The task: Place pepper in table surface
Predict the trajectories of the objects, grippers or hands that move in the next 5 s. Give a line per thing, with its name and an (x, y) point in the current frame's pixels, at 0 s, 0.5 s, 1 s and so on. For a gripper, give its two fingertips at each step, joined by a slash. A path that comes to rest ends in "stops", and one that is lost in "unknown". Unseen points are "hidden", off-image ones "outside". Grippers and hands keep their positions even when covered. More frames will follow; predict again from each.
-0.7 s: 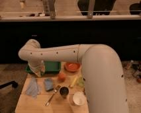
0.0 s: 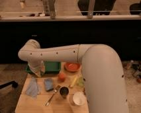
green pepper: hidden hidden (31, 77) (32, 82) (33, 87) (32, 91) (30, 93) (29, 96) (29, 98) (29, 100) (29, 101)
robot's right gripper: (41, 75)/(40, 76) (39, 76)/(39, 77) (36, 80)/(35, 81) (36, 85)/(35, 86) (36, 89)/(36, 90) (36, 93)/(35, 94) (34, 96)/(34, 97) (34, 98)/(33, 99) (33, 99)/(33, 101) (33, 100)/(33, 101) (34, 101)/(34, 102)

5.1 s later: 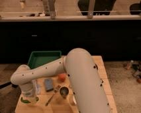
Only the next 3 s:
robot's right gripper: (35, 101)/(35, 102) (35, 99)/(35, 105) (35, 98)/(35, 106) stops

